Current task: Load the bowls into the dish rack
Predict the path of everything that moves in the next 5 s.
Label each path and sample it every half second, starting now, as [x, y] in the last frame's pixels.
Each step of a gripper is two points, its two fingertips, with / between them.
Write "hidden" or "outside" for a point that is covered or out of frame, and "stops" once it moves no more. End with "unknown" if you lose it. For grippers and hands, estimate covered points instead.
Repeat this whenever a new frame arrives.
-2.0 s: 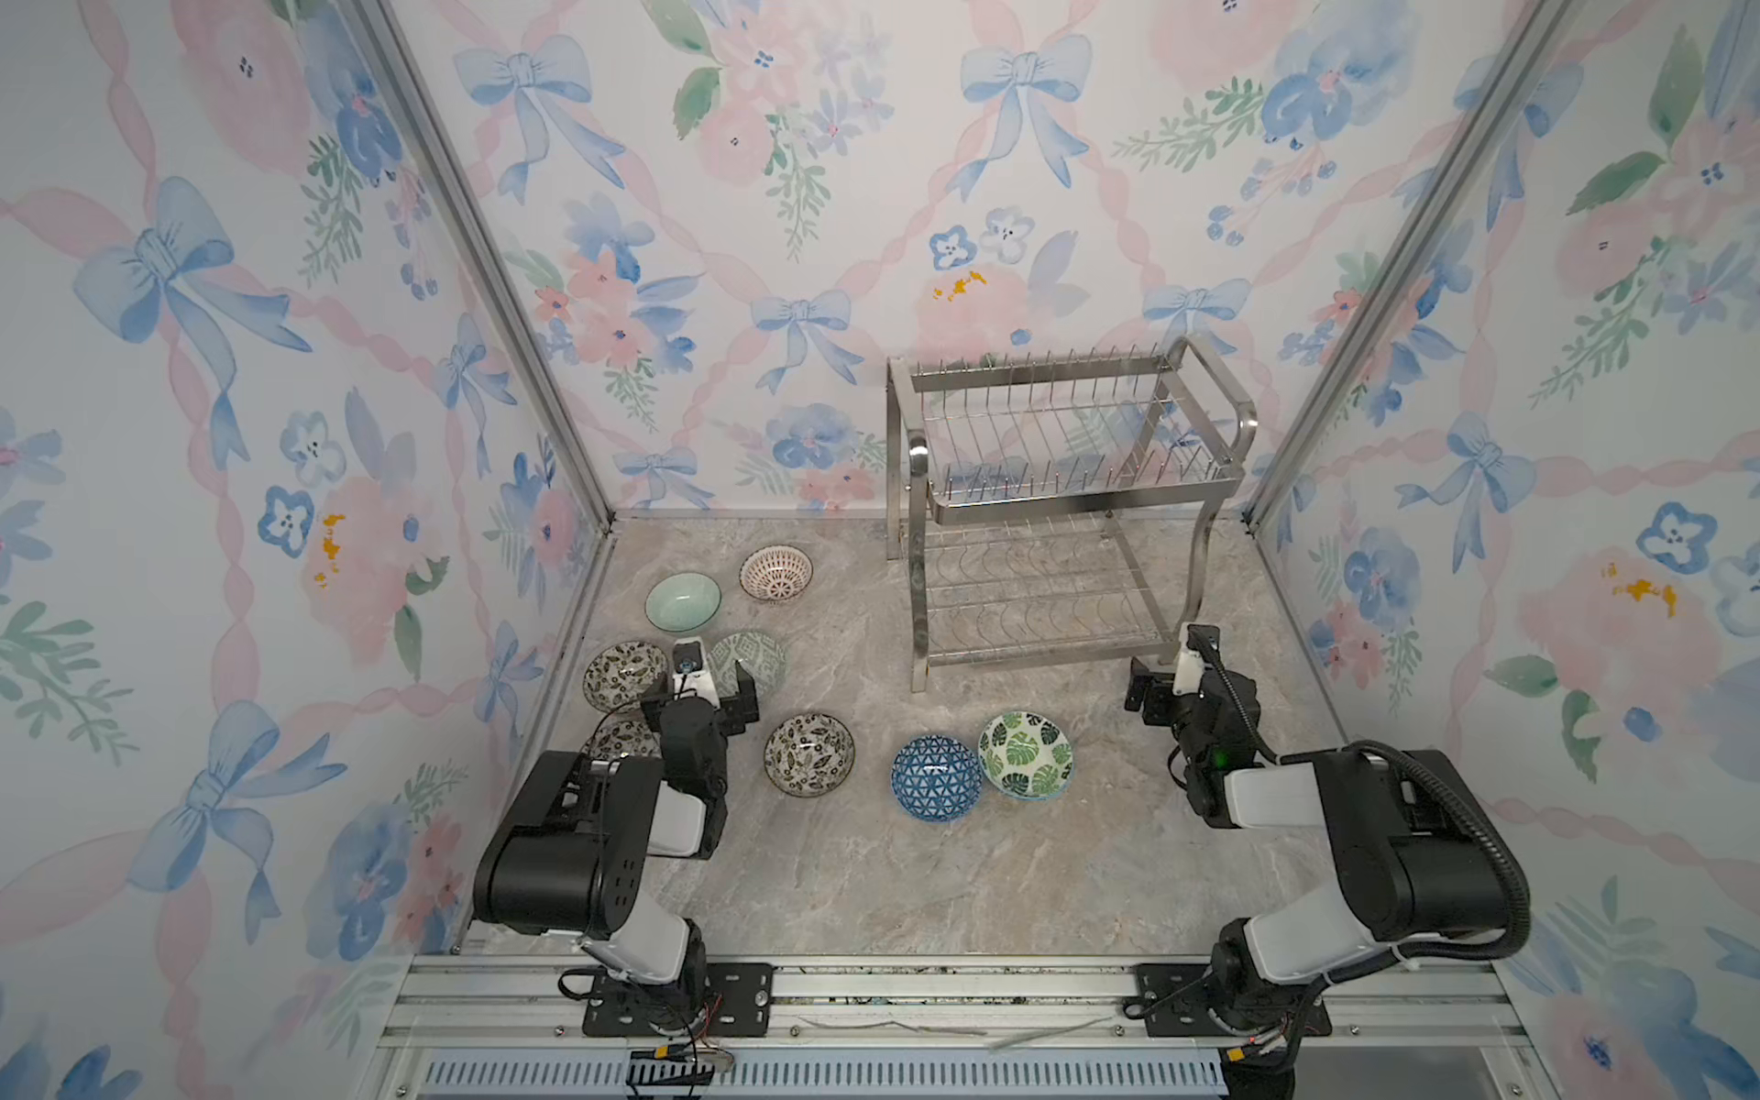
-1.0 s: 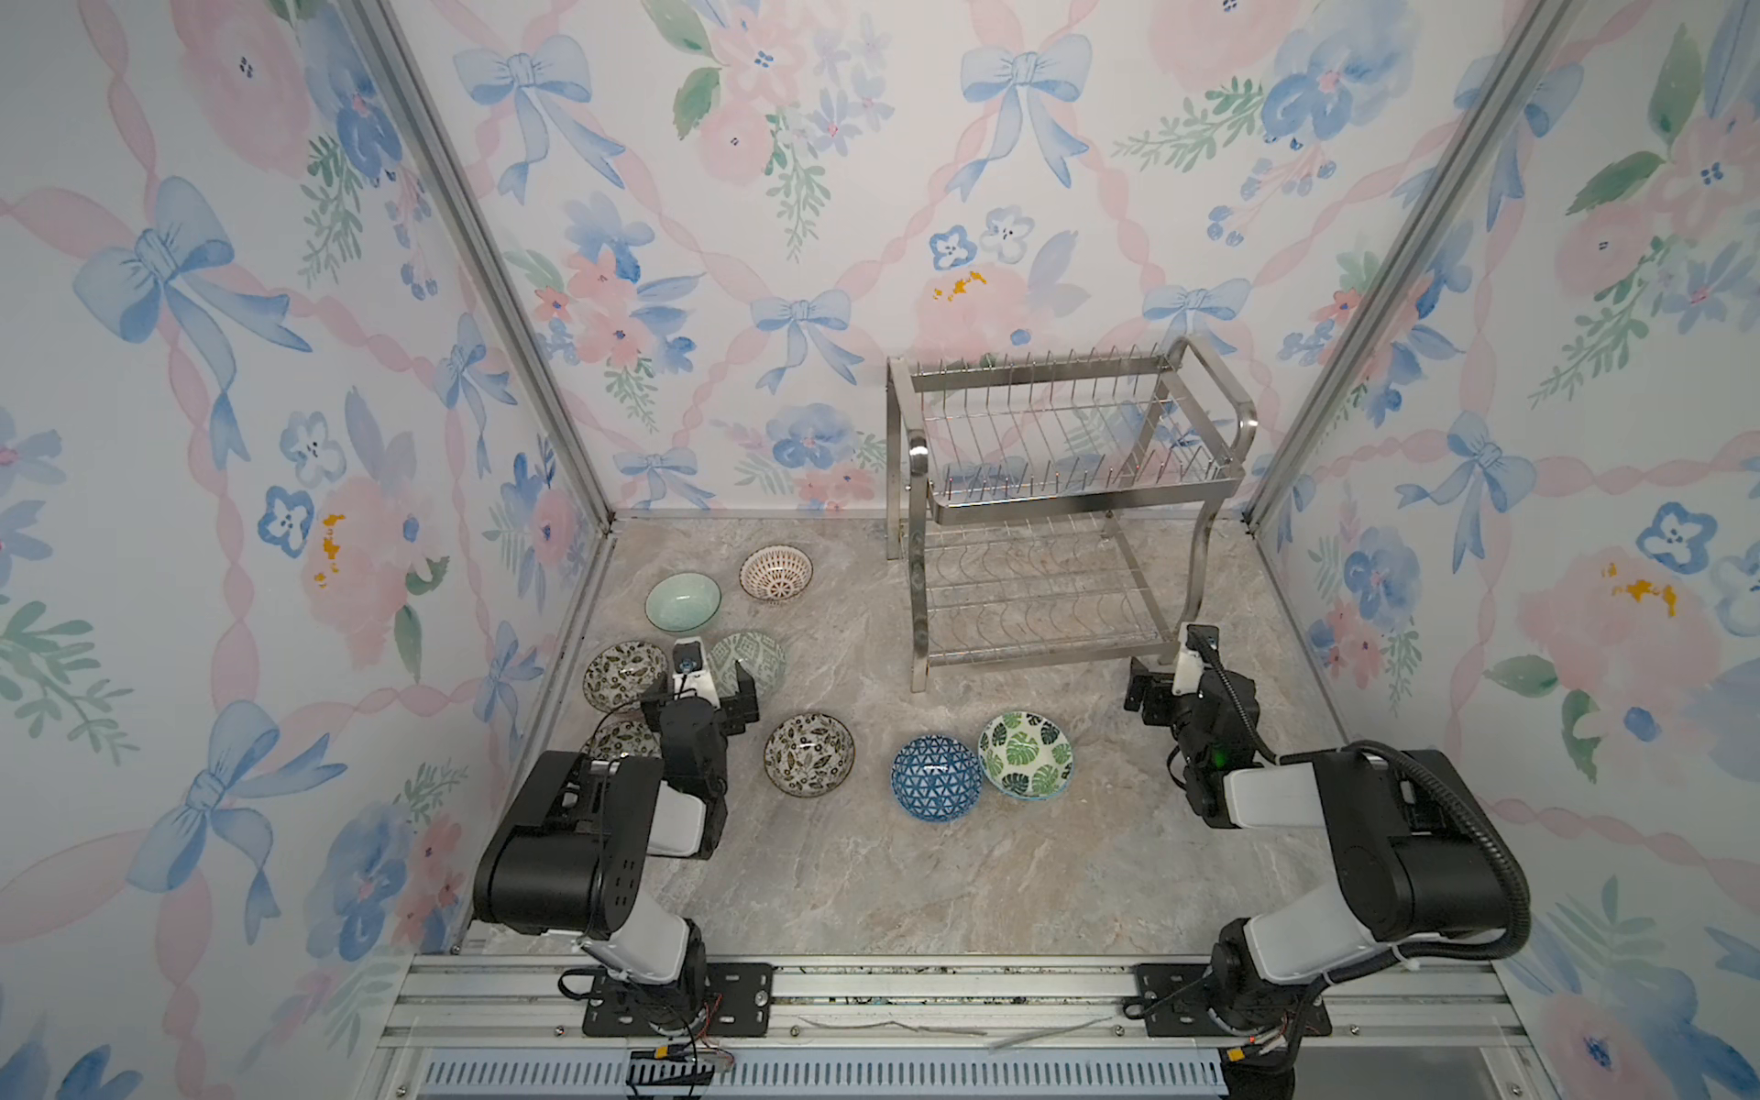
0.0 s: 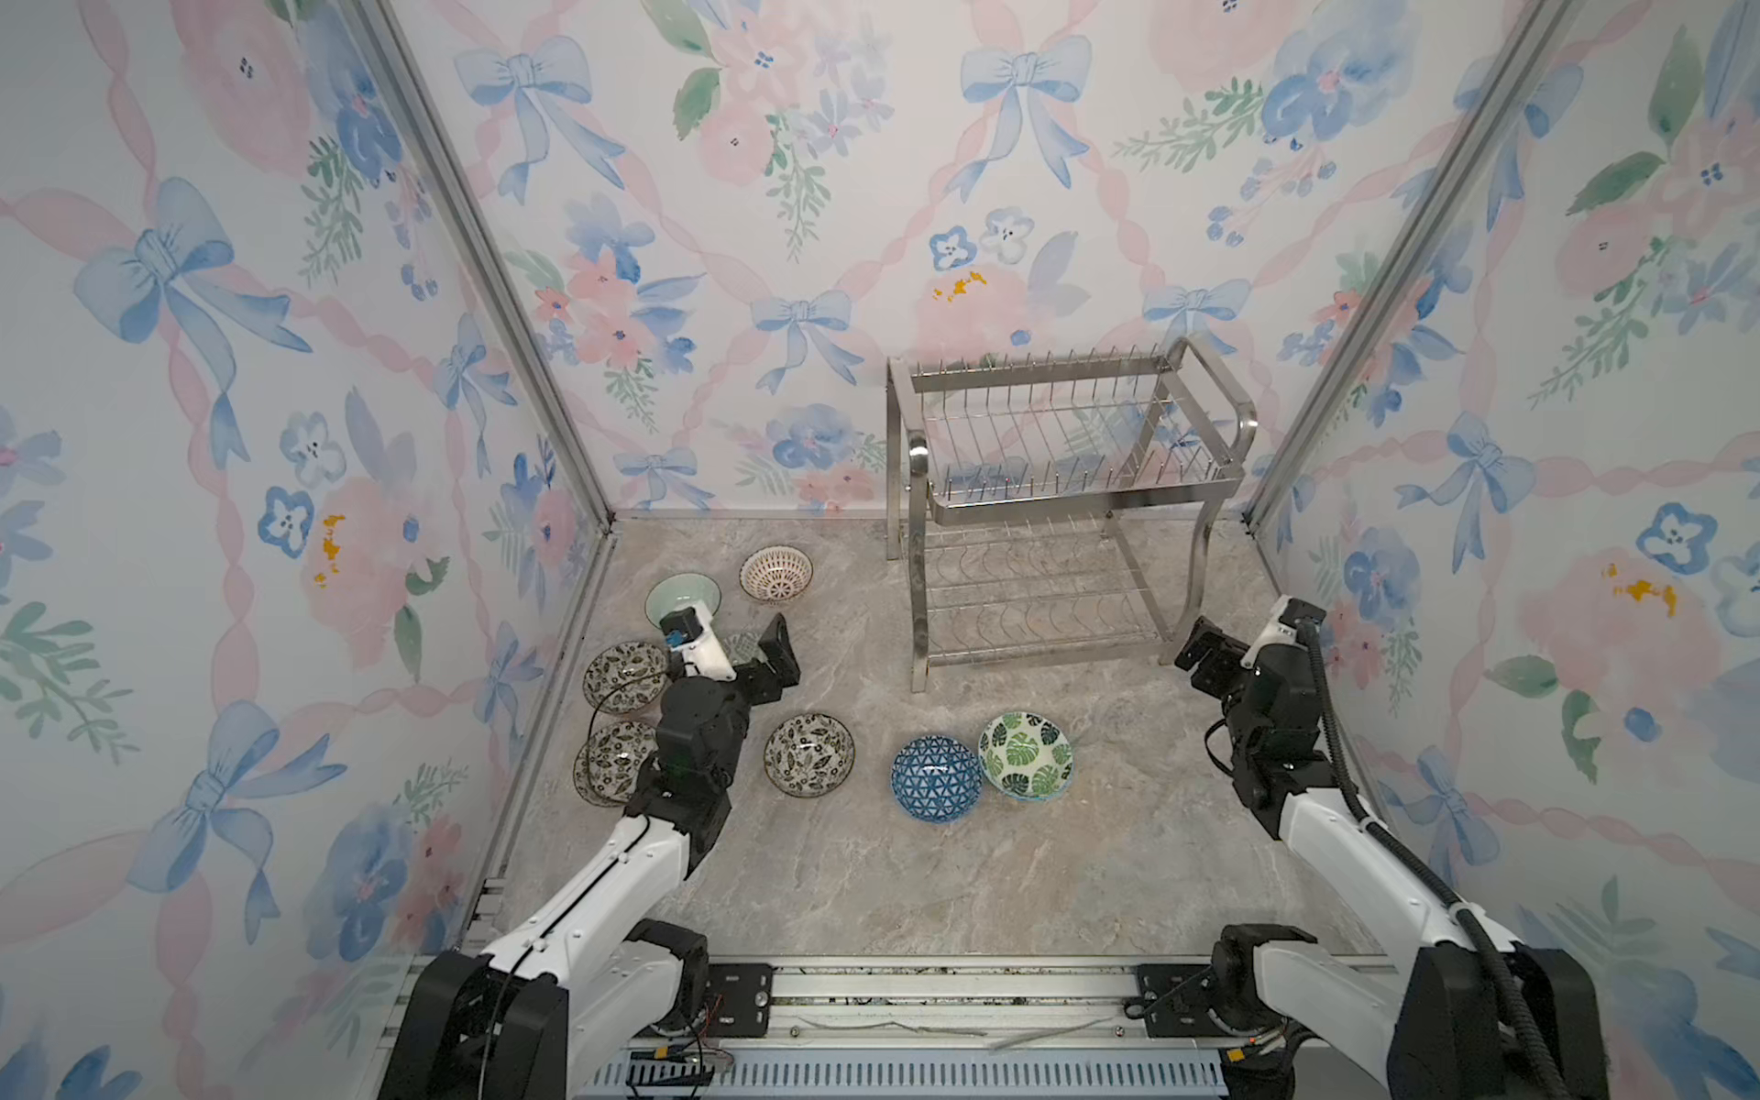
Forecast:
steel two-tier dish rack: [1064, 500] [1064, 500] [1064, 500] [1059, 500] [1043, 502] [1036, 502] [1034, 500] [1034, 500] [1034, 500] [1020, 506] [1009, 511]
robot's left gripper: [714, 633]/[780, 618] [867, 610]/[932, 614] [874, 607]/[939, 611] [872, 593]/[938, 596] [857, 596]/[921, 595] [850, 581]/[909, 579] [870, 586]/[904, 587] [869, 590]/[885, 590] [870, 589]/[884, 590] [861, 598]/[873, 599] [852, 607]/[865, 608]
robot's right gripper: [1201, 621]/[1267, 652] [1179, 577]/[1242, 602] [1180, 570]/[1217, 582] [1177, 572]/[1200, 577] [1155, 588]/[1173, 590] [1149, 594]/[1166, 595] [1144, 591]/[1161, 592] [1144, 591]/[1161, 592] [1144, 591]/[1161, 592] [1134, 594]/[1150, 595] [1128, 598]/[1144, 599]

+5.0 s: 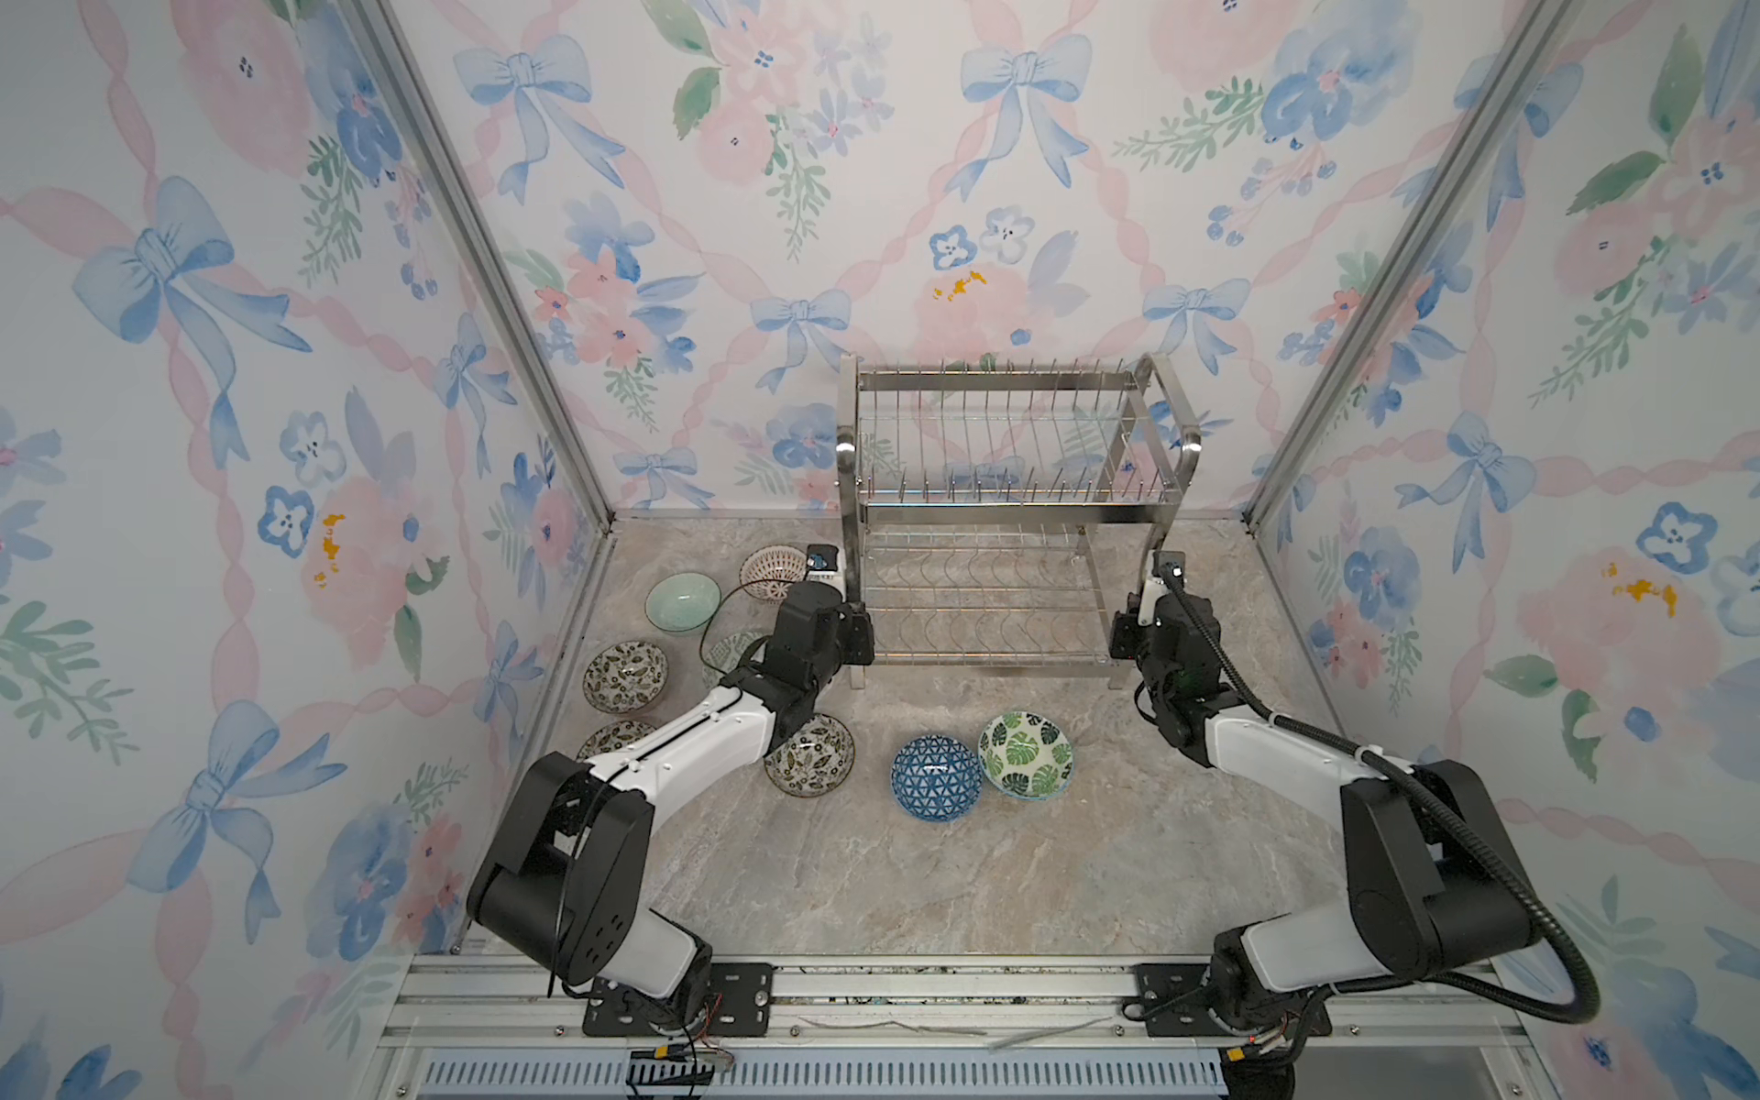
green leaf-patterned bowl: [1026, 754] [1026, 754] [1026, 754] [1026, 754] [1026, 754] [1026, 754] [1026, 754] [1049, 742] [1073, 731] stops
robot's left gripper: [852, 607]/[865, 608] [851, 606]/[863, 606] [841, 612]/[872, 612] [805, 614]/[873, 611] [763, 666]/[831, 651] [836, 721]/[901, 722] [885, 718]/[951, 726] [924, 721]/[986, 735] [929, 720]/[991, 735] [936, 705]/[999, 728] [919, 696]/[982, 714]
robot's right gripper: [1128, 598]/[1144, 599] [1126, 599]/[1143, 599] [1122, 603]/[1144, 604] [1118, 606]/[1176, 615] [1114, 633]/[1182, 649] [1038, 695]/[1102, 697] [1034, 743]/[1098, 743] [1035, 758]/[1085, 760] [1090, 742]/[1130, 754] [1105, 708]/[1153, 720] [1035, 727]/[1082, 724]

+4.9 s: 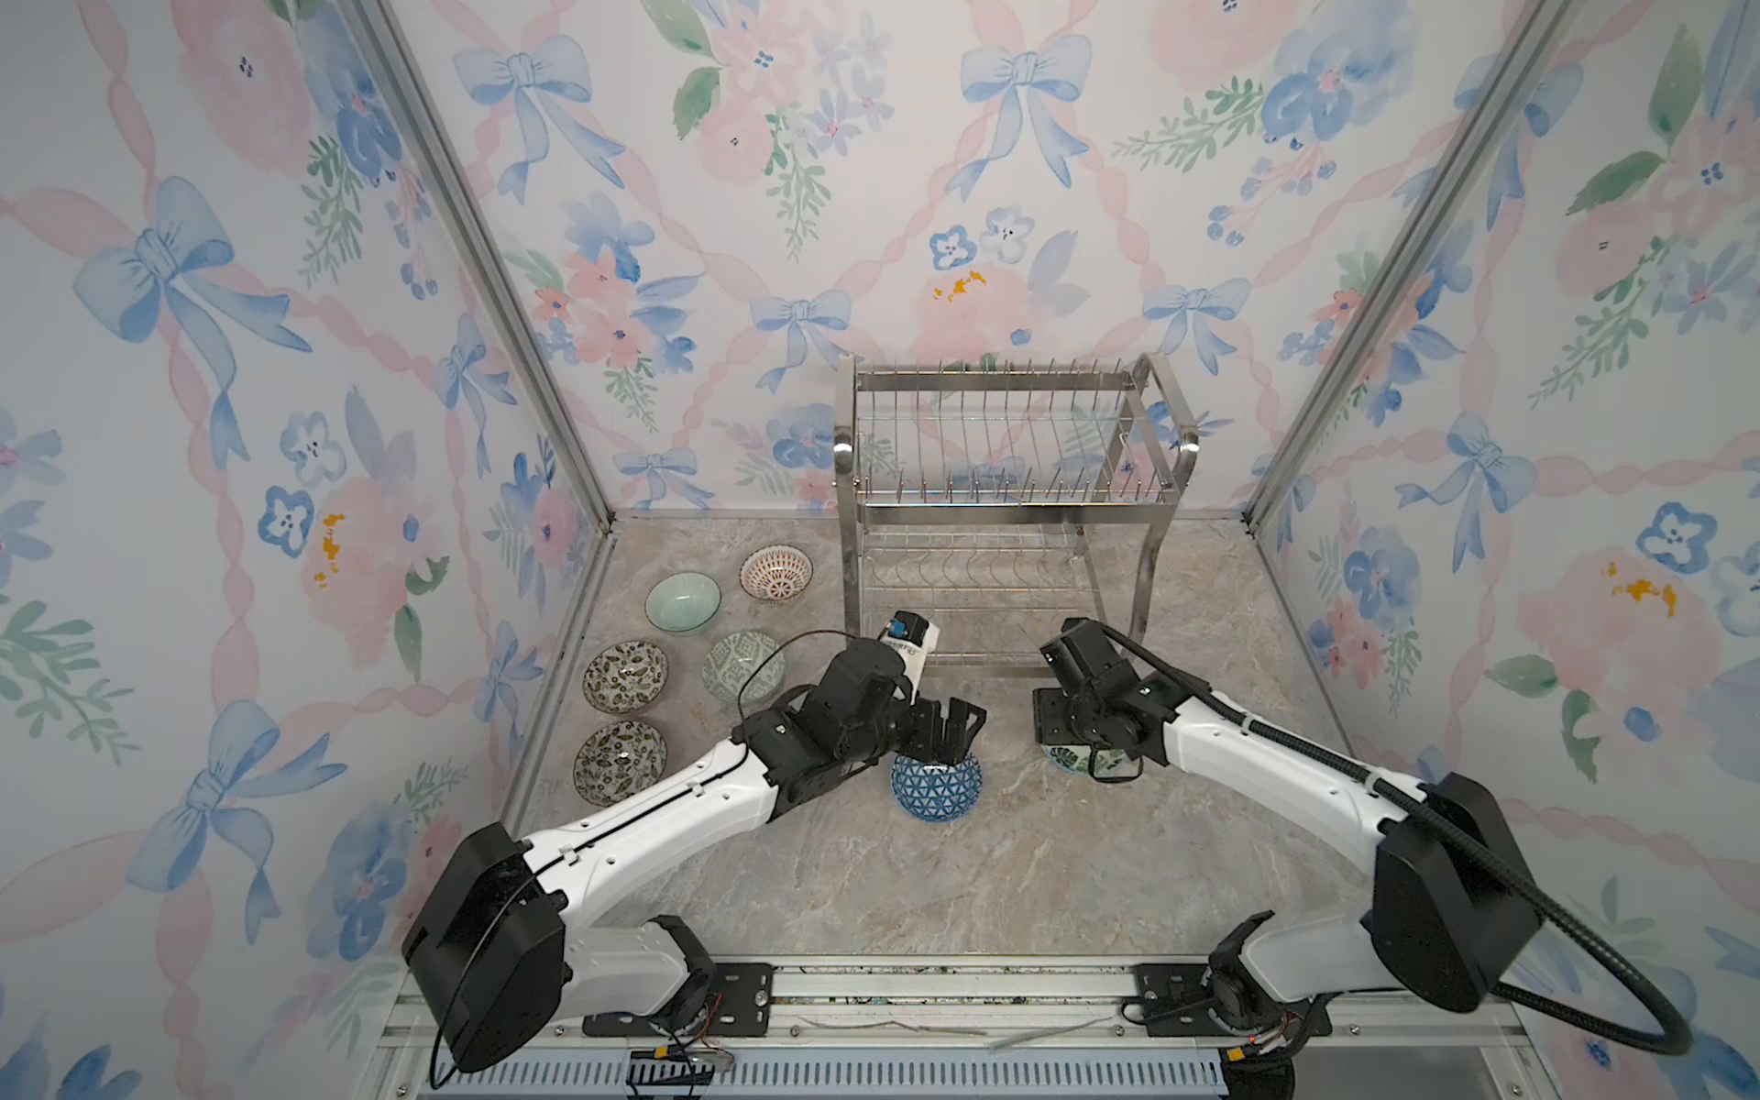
green leaf-patterned bowl: [1081, 731] [1081, 731] [1081, 731] [1076, 720] [1036, 663] [983, 621] [963, 602] [921, 572] [901, 558] stops
robot's left gripper: [922, 699]/[985, 718] [914, 700]/[977, 716] [911, 698]/[974, 714] [896, 689]/[962, 705] [868, 664]/[935, 687] [843, 657]/[913, 678] [835, 648]/[906, 665] [825, 639]/[895, 653] stops
robot's right gripper: [1039, 715]/[1087, 713] [1016, 733]/[1058, 728] [1026, 741]/[1049, 737] [1033, 729]/[1039, 728] [996, 664]/[1002, 663] [945, 628]/[950, 626] [931, 608]/[935, 608] [898, 568]/[902, 568] [885, 546]/[888, 546] [874, 532]/[876, 533] [874, 530]/[876, 531]

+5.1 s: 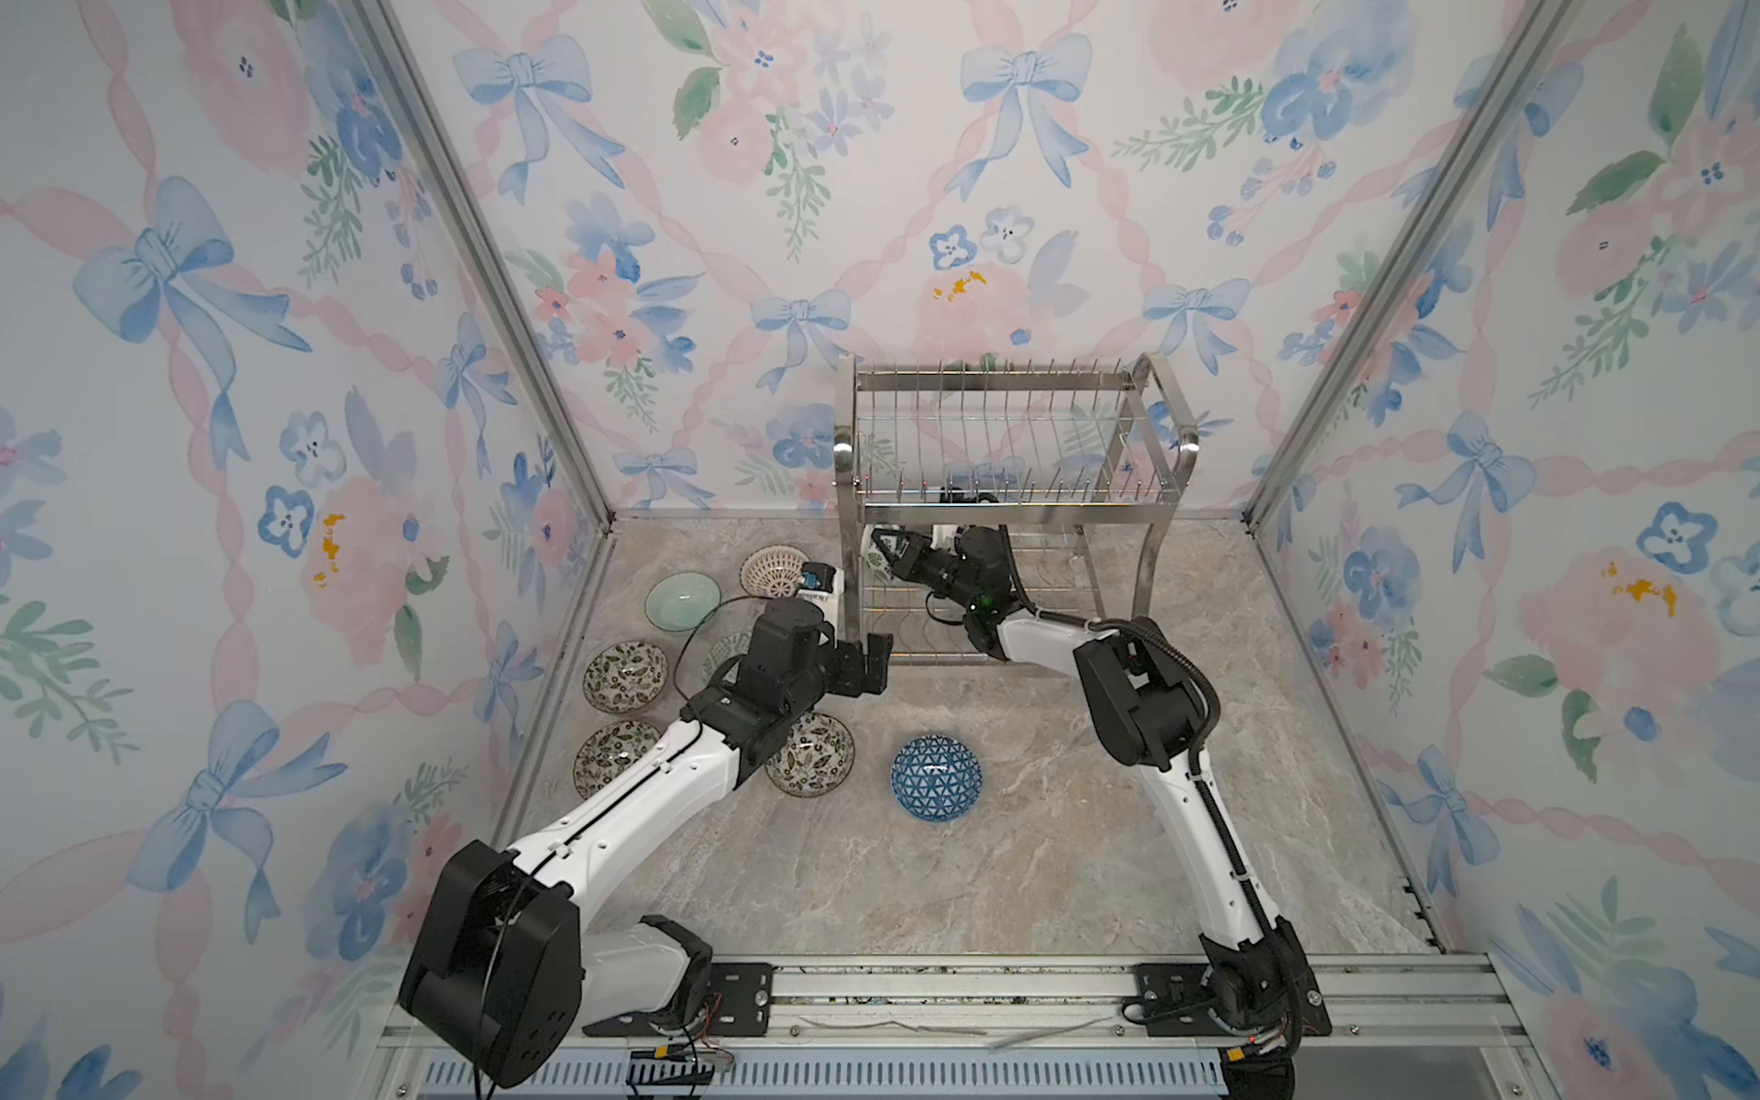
robot's left gripper: [824, 631]/[891, 640] [823, 631]/[890, 639] [822, 631]/[889, 639] [822, 631]/[889, 639] [822, 631]/[888, 639] [820, 629]/[886, 636] [822, 630]/[891, 639] [822, 631]/[892, 641] [822, 638]/[892, 649] [812, 675]/[883, 681] [828, 721]/[893, 724]
robot's right gripper: [874, 531]/[877, 531] [873, 537]/[876, 537] [876, 537]/[880, 538] [877, 539]/[881, 540] [888, 550]/[893, 550] [904, 563]/[909, 563] [916, 596]/[923, 595] [938, 637]/[967, 627] [973, 652]/[1041, 630] [977, 703]/[1043, 678] [945, 773]/[996, 753]

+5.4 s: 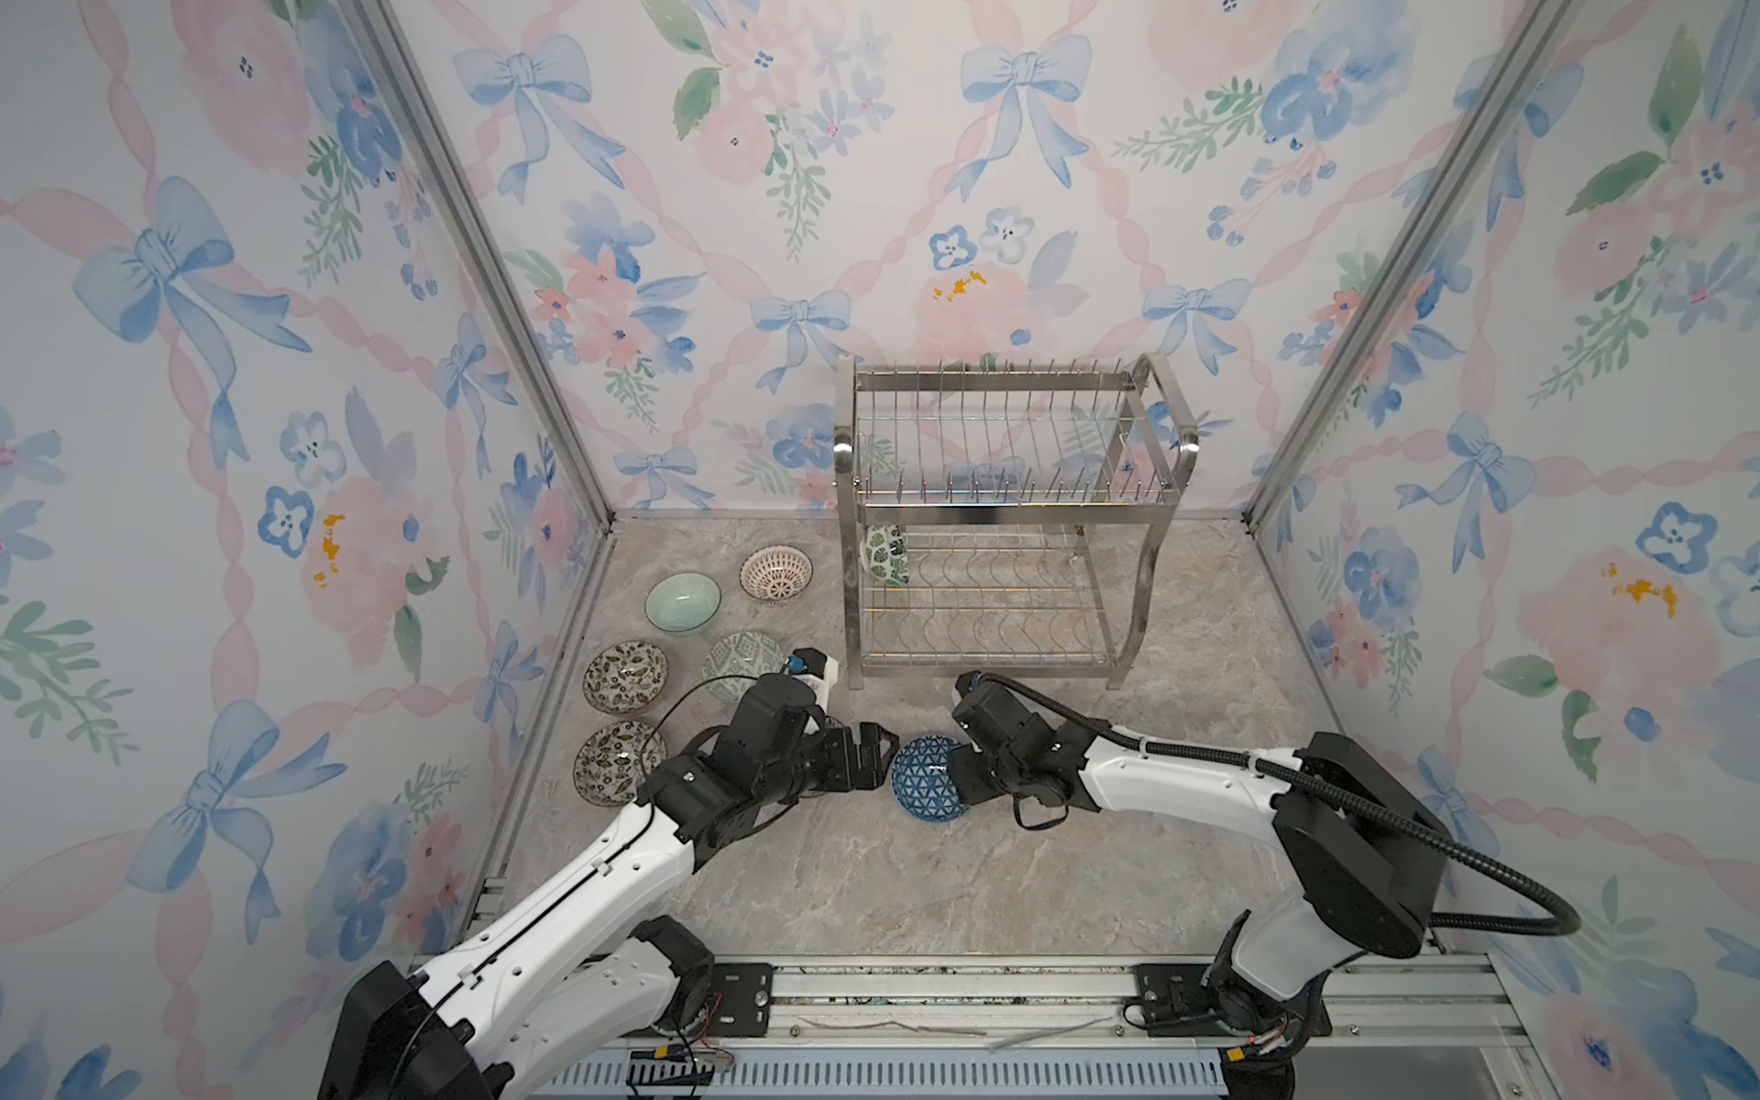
blue patterned bowl: [935, 775] [951, 765] [990, 757] [1050, 751] [1083, 748] [1112, 743] [1131, 740] stops
robot's left gripper: [834, 743]/[897, 743] [836, 750]/[899, 751] [849, 741]/[913, 746] [901, 720]/[965, 746] [974, 685]/[1031, 728] [1002, 693]/[1048, 745] [1017, 688]/[1056, 746] stops
robot's right gripper: [948, 773]/[984, 761] [976, 760]/[989, 757] [1024, 753]/[1037, 751] [1085, 750]/[1097, 751] [1117, 750]/[1130, 752] [1141, 753]/[1155, 757] [1161, 752]/[1174, 758] stops

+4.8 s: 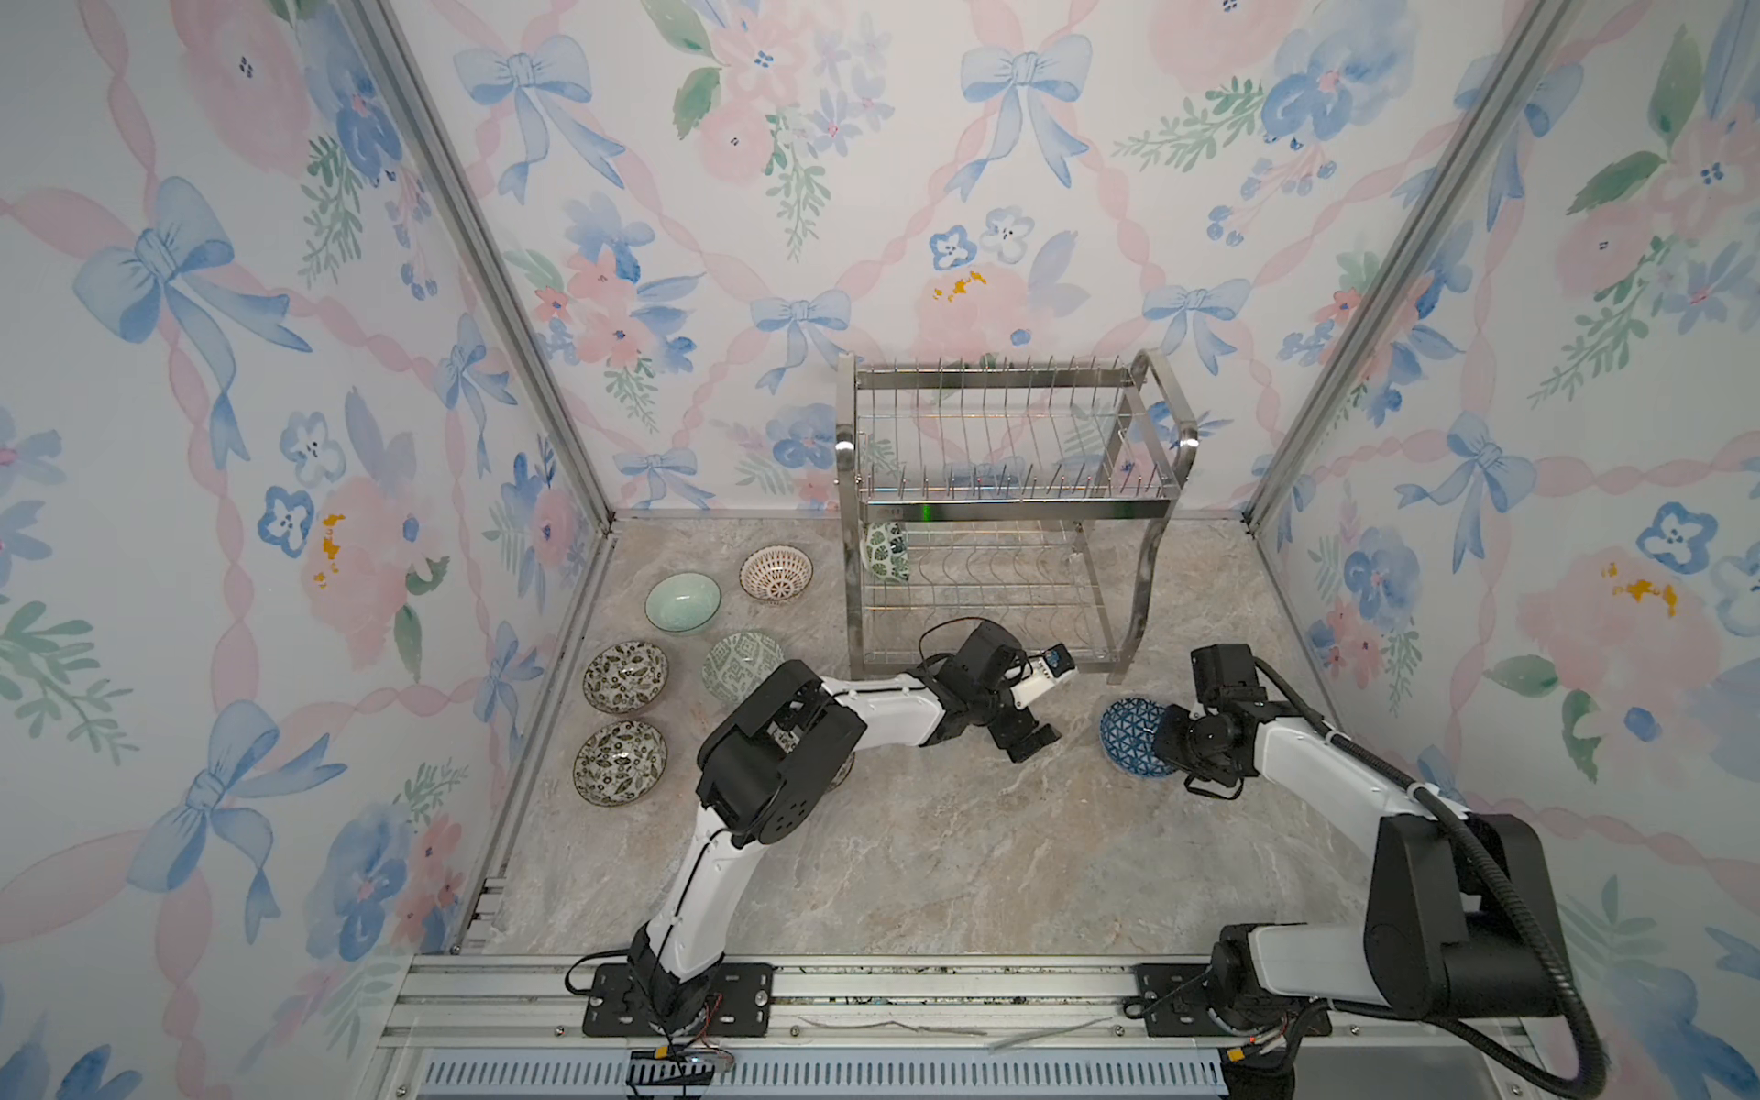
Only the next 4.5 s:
robot's right gripper: [1167, 750]/[1179, 757] [1166, 751]/[1178, 757] [1159, 751]/[1176, 759] [1145, 723]/[1189, 738] [1098, 725]/[1157, 735] [1083, 753]/[1112, 757] [1101, 734]/[1108, 735] [1102, 738]/[1109, 738] [1105, 731]/[1111, 732] [1107, 691]/[1113, 692]

